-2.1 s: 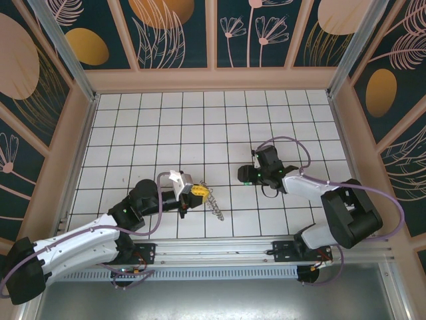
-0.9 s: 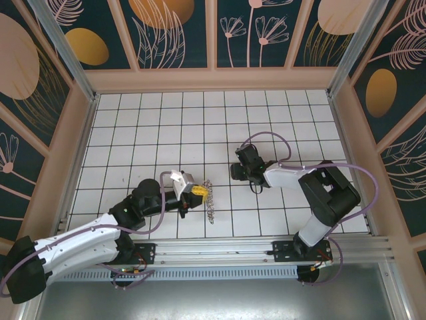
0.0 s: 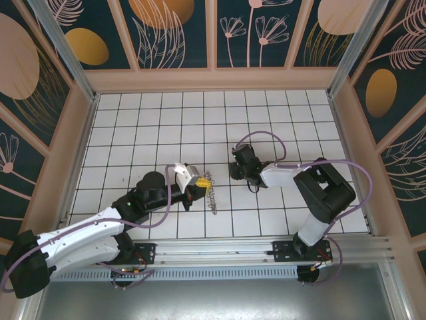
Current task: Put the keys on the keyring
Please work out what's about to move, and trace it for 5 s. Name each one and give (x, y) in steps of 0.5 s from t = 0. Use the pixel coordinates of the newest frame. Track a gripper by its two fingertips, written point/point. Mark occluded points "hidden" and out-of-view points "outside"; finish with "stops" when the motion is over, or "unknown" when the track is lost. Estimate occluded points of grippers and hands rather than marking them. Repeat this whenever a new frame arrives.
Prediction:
metal keyring holder with rings: (211, 193) (210, 198) (210, 198) (211, 199) (213, 201) (213, 200) stops

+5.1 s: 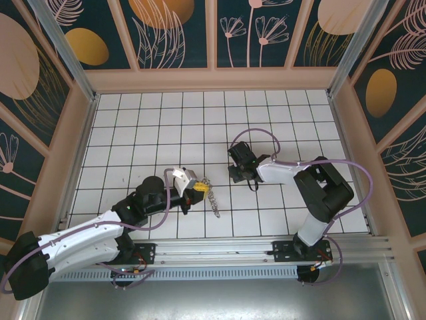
metal keyring holder with rings: (212, 197) (210, 196) (210, 197) (211, 197) (211, 197) (210, 197) (210, 197) (211, 197) (212, 196) (210, 197) (212, 207)
key with green tag: hidden hidden hidden hidden hidden hidden (234, 175) hidden (218, 173) (215, 183) (216, 195)
robot's right gripper: (236, 172)/(239, 171) (236, 171)/(237, 171) (237, 171)/(237, 171) (235, 172)/(240, 170) (236, 171)/(242, 169) (236, 171)/(240, 170) (235, 171)/(238, 170) (237, 170)/(237, 170) (230, 166)/(230, 166) (219, 179)/(219, 178) (218, 191)/(218, 191)

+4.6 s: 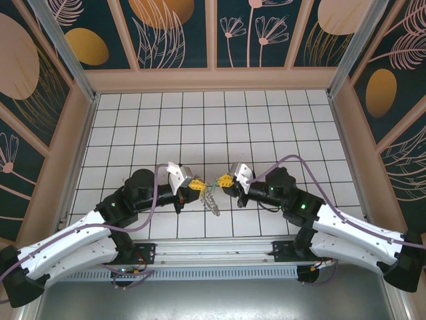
metal keyring holder with rings: (209, 198) (212, 209) (210, 208) stops
key with green tag: (214, 186) (217, 197) (213, 201) stops
robot's left gripper: (205, 187)/(205, 187) (207, 196)/(207, 197) stops
robot's right gripper: (219, 182)/(219, 181) (218, 193)/(218, 192) (216, 200)/(216, 199) stops

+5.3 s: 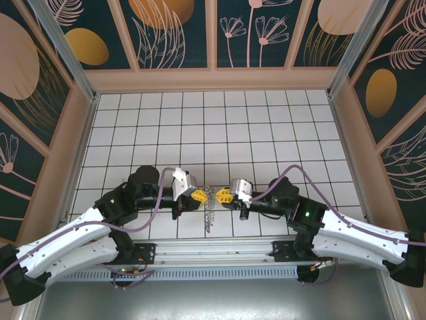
robot's right gripper: (216, 197)/(216, 196) (216, 198)/(216, 197) (217, 198)/(217, 197) (216, 198)/(216, 197) (215, 198)/(215, 197) (214, 198)/(214, 198) (214, 200)/(214, 199) (212, 203)/(212, 202) stops

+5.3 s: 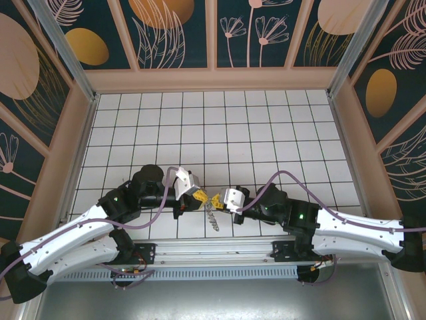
robot's right gripper: (213, 201)/(213, 201) (212, 201)/(212, 200) (212, 200)/(212, 200) (213, 200)/(213, 199) (213, 201)/(214, 200) (213, 202)/(213, 201) (212, 201)/(212, 201) (215, 198)/(215, 198) (215, 199)/(215, 198) (217, 196)/(218, 196) (220, 195)/(223, 188)

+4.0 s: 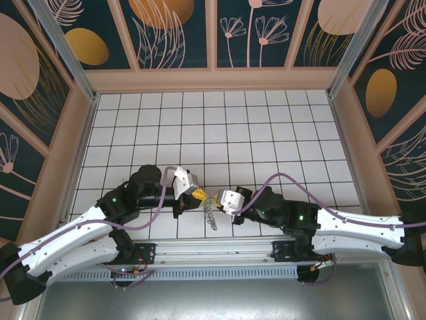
metal keyring holder with rings: (209, 210) (210, 209) (210, 208) (210, 206) (210, 204) (210, 206) (210, 204) (211, 198) (213, 201) stops
robot's left gripper: (207, 197)/(207, 197) (207, 197)/(207, 197) (207, 196)/(207, 196) (210, 195)/(210, 195) (211, 194)/(211, 194) (212, 195)/(212, 195) (212, 195)/(212, 195) (211, 186)/(213, 190) (213, 190)/(213, 190) (213, 190)/(214, 195) (214, 188)/(215, 196)
robot's right gripper: (215, 199)/(215, 198) (217, 196)/(218, 196) (220, 195)/(223, 188) (215, 197)/(218, 190) (214, 195)/(215, 192) (212, 200)/(214, 193) (214, 197)/(215, 196) (216, 191)/(216, 190) (219, 192)/(219, 192) (218, 194)/(218, 194) (217, 196)/(218, 195)

